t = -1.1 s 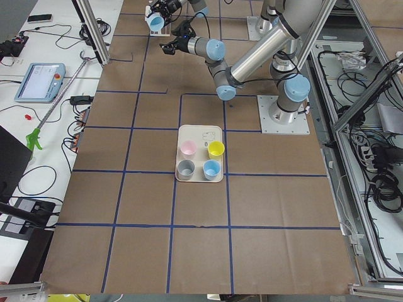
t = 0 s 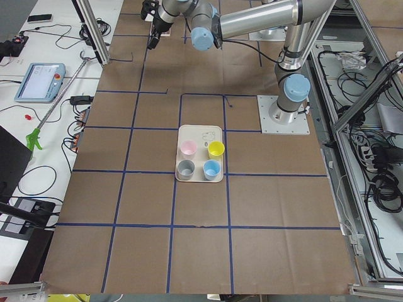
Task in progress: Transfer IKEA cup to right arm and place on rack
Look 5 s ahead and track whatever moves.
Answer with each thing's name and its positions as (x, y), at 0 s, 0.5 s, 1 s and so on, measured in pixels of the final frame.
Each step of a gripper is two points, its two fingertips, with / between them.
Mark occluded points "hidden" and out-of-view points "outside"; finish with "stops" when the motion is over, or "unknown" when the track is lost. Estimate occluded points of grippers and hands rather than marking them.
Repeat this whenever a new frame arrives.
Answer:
robot's left gripper: (154, 48)/(157, 34) (176, 53)/(178, 40) (183, 59)/(184, 47) (183, 58)/(184, 45) (181, 56)/(182, 44) stops

